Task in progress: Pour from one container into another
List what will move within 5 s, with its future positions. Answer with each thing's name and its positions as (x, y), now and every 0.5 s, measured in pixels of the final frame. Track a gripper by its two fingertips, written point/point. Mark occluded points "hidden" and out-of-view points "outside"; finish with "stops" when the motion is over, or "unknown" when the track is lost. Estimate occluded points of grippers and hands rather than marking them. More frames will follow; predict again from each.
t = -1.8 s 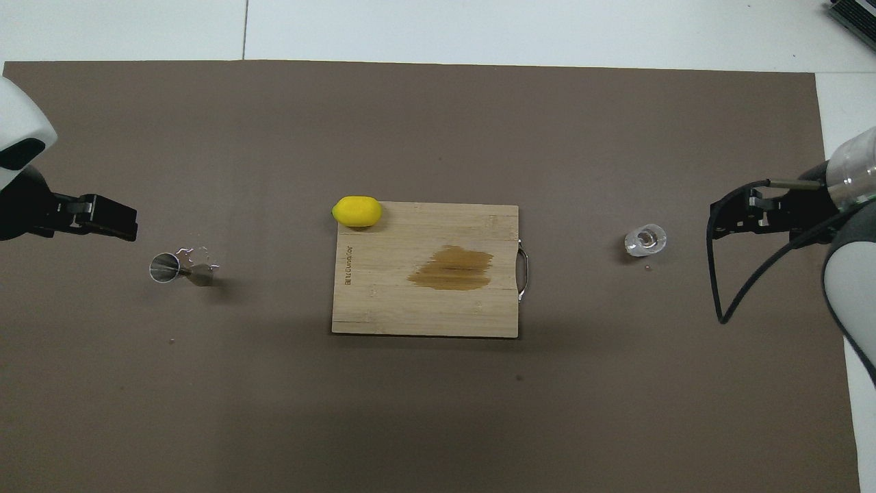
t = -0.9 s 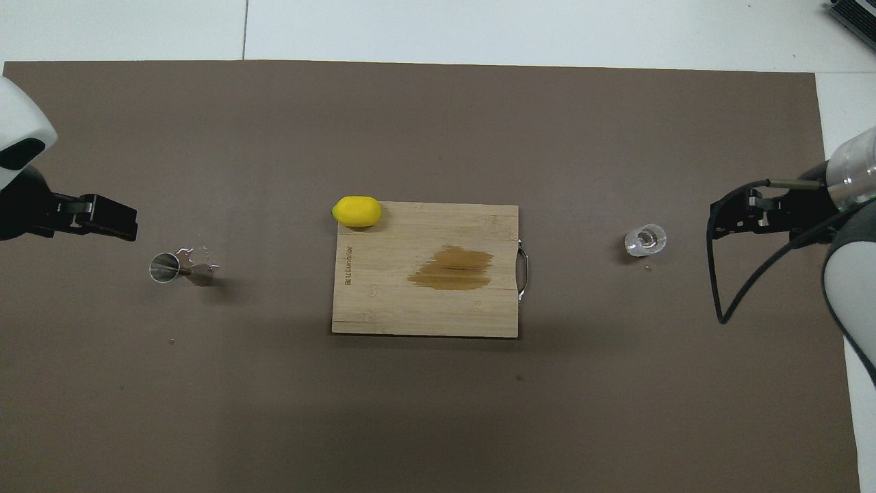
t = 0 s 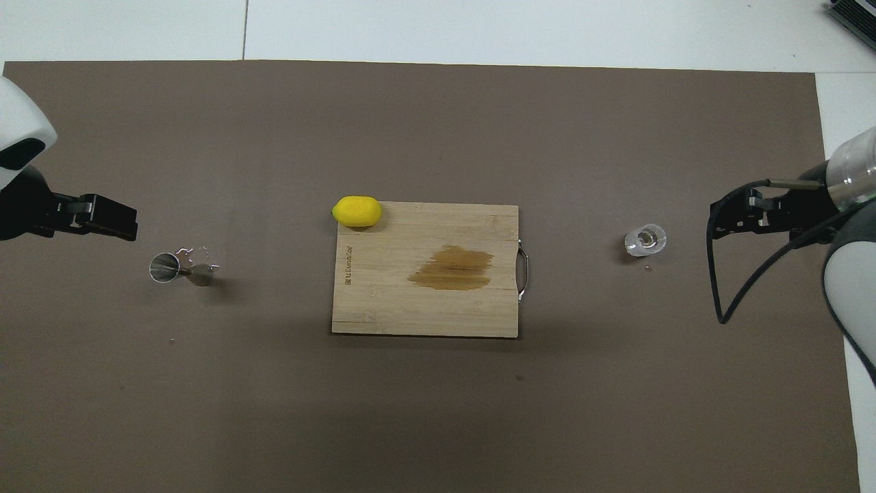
robot's left gripper: (128, 231)/(50, 228) (134, 222)/(59, 220) (157, 221)/(91, 222) (162, 226)/(97, 227) (168, 232)/(103, 232) (178, 233)/(121, 239) (157, 225)/(111, 214) (133, 239)/(106, 202) (151, 259)/(139, 219) (143, 269)/(144, 220) (123, 288)/(127, 234)

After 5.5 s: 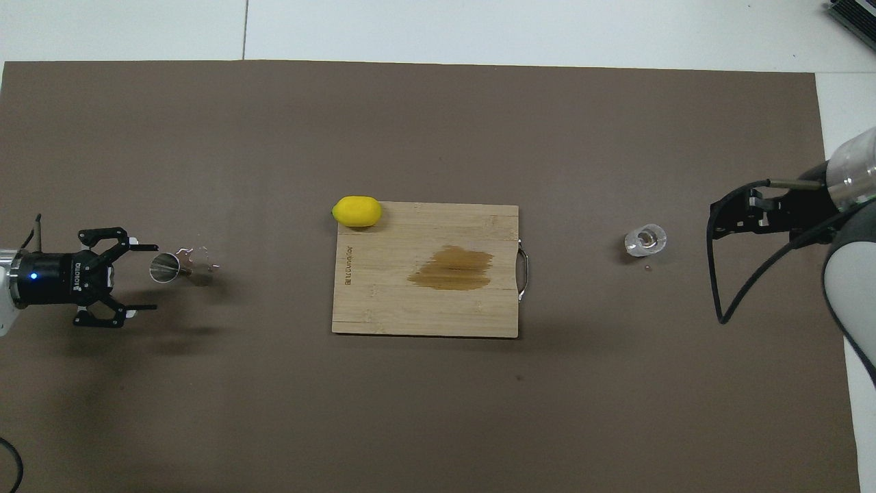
metal jigger: (182, 270) (182, 270) (182, 270) (182, 270) (182, 270) (182, 270) (182, 270) (182, 270) (184, 268) (192, 265) (227, 258)
robot's left gripper: (152, 303)/(154, 248) (162, 310)/(163, 257) (154, 296)/(148, 243) (169, 298)/(163, 247) (172, 300)/(170, 248) (172, 299)/(171, 248) (174, 298)/(173, 249) (177, 289)/(176, 257) (176, 285)/(175, 257) (188, 277)/(189, 249) (222, 269)/(226, 242)

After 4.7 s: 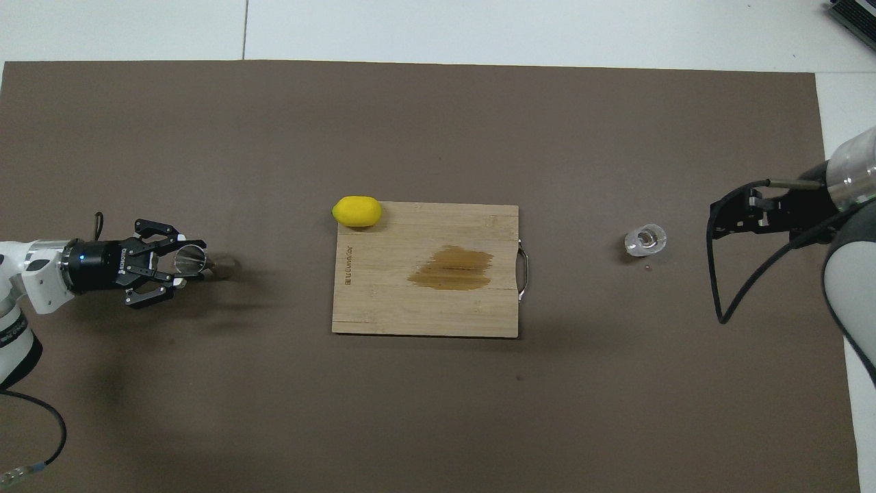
metal jigger: (204, 263) (249, 253) (309, 245) (352, 238) (406, 236) (445, 245) (455, 247) stops
robot's left gripper: (205, 272)/(207, 244) (240, 264)/(245, 236) (306, 251)/(310, 225) (353, 240)/(355, 216) (411, 232)/(410, 209) (453, 243)/(449, 220) (467, 248)/(462, 224) (466, 248)/(459, 222) (469, 256)/(460, 220) (458, 257)/(446, 210) (415, 251)/(405, 203)
robot's right gripper: (790, 239)/(715, 231) (790, 239)/(715, 231) (790, 239)/(715, 231) (790, 239)/(715, 231) (790, 239)/(715, 231) (790, 239)/(715, 231) (790, 239)/(715, 231) (792, 239)/(718, 230) (794, 240)/(720, 231) (814, 253)/(745, 226) (773, 269)/(736, 217)

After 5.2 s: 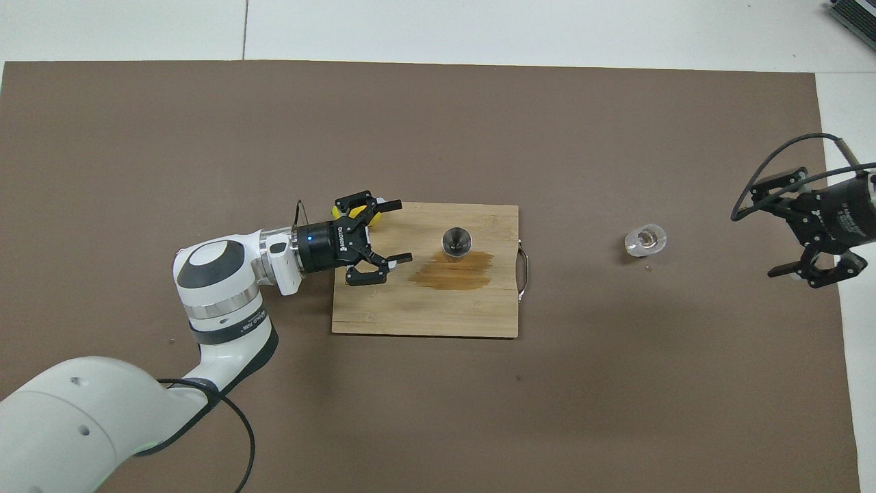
small clear glass: (645, 241) (645, 241) (645, 241) (645, 241) (645, 240) (637, 232) (592, 224) (530, 231) (495, 237) (493, 234) (488, 232)
robot's left gripper: (398, 257)/(389, 208) (333, 281)/(331, 230) (268, 295)/(274, 242) (211, 293)/(227, 240) (157, 286)/(179, 230) (128, 266)/(152, 205) (111, 269)/(125, 198) (107, 272)/(96, 201) (105, 273)/(69, 216) (114, 262)/(53, 230) (99, 255)/(27, 244)
robot's right gripper: (763, 266)/(734, 212) (721, 255)/(710, 203) (684, 259)/(677, 211) (658, 260)/(652, 213) (642, 263)/(636, 224) (638, 243)/(635, 217) (563, 241)/(559, 212) (507, 255)/(500, 227) (498, 254)/(490, 226) (500, 247)/(490, 219) (499, 238)/(488, 211)

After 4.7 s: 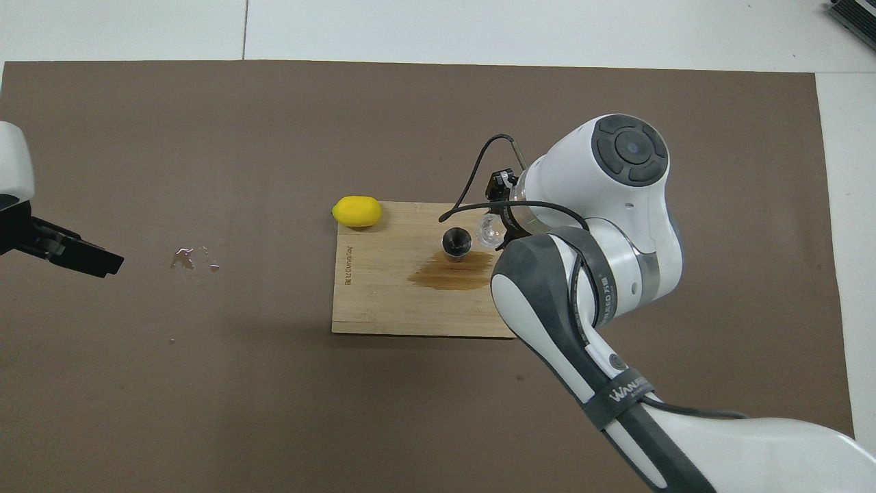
small clear glass: (493, 230) (485, 233) hidden hidden hidden (468, 241) (488, 225) (545, 225) (605, 242) (627, 249) (638, 251)
robot's left gripper: (108, 259)/(40, 240) (95, 254)/(23, 245) (107, 238)/(35, 231) (113, 228)/(43, 222) (115, 220)/(45, 213) (119, 220)/(50, 214) (117, 220)/(49, 214) (118, 222)/(49, 216) (110, 230)/(40, 225) (88, 237)/(16, 233) (87, 237)/(15, 233)
robot's right gripper: (497, 242)/(487, 215) (496, 241)/(484, 214) (490, 247)/(475, 222) (492, 244)/(476, 220) (490, 243)/(475, 218) (484, 248)/(471, 221) (493, 241)/(485, 213) (535, 241)/(530, 214) (598, 256)/(594, 231) (629, 265)/(624, 240) (656, 270)/(649, 224)

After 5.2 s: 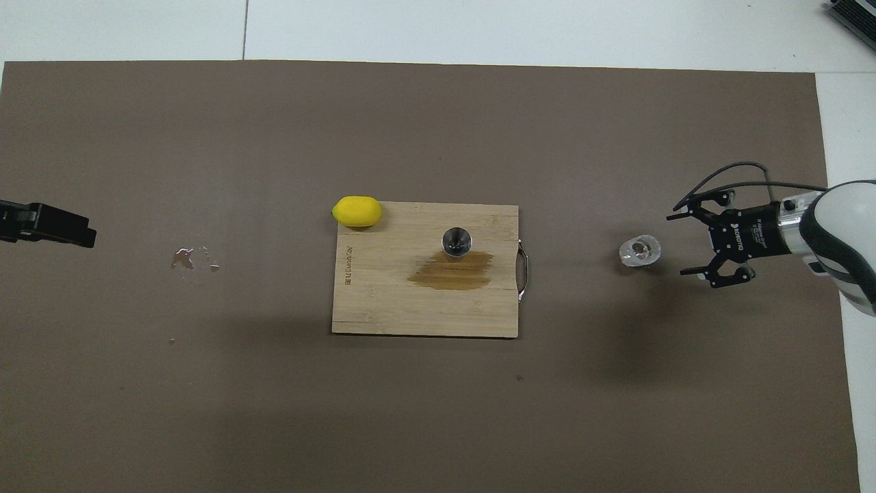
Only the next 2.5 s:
robot's right gripper: (675, 269)/(664, 220) (667, 273)/(625, 234) (704, 237)/(642, 222) (795, 233)/(722, 215) (790, 252)/(716, 234) (786, 255)/(712, 237)

